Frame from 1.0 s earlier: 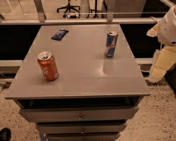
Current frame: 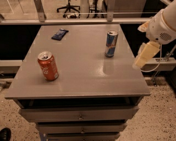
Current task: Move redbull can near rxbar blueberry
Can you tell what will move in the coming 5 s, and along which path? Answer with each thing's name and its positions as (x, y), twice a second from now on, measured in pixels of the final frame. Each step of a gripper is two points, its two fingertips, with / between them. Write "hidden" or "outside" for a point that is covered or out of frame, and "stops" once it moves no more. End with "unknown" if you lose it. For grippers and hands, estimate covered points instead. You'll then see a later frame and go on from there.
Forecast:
blue and silver Red Bull can: (111, 44) (111, 44) (111, 44) (111, 44) (109, 44) (107, 39) (106, 37) (101, 33) (92, 23) (81, 16) (73, 16)
robot gripper: (135, 67)/(138, 29) (124, 61)/(128, 30) (113, 55)/(117, 32) (103, 50)/(109, 34) (97, 45)/(106, 36) (97, 39)/(103, 33) (96, 37)/(102, 32) (91, 33)/(97, 28) (83, 22)/(89, 18) (72, 14)/(78, 11) (64, 15)/(69, 11)

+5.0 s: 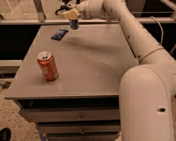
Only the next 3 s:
blue and silver Red Bull can: (73, 16) (68, 25) (67, 28) (67, 27) (67, 27) stops
robot gripper: (64, 15)/(69, 11) (59, 23)/(64, 19) (58, 25)/(63, 22) (59, 24)/(64, 21) (58, 25)/(63, 20) (56, 27)/(63, 20) (55, 29)/(62, 20)

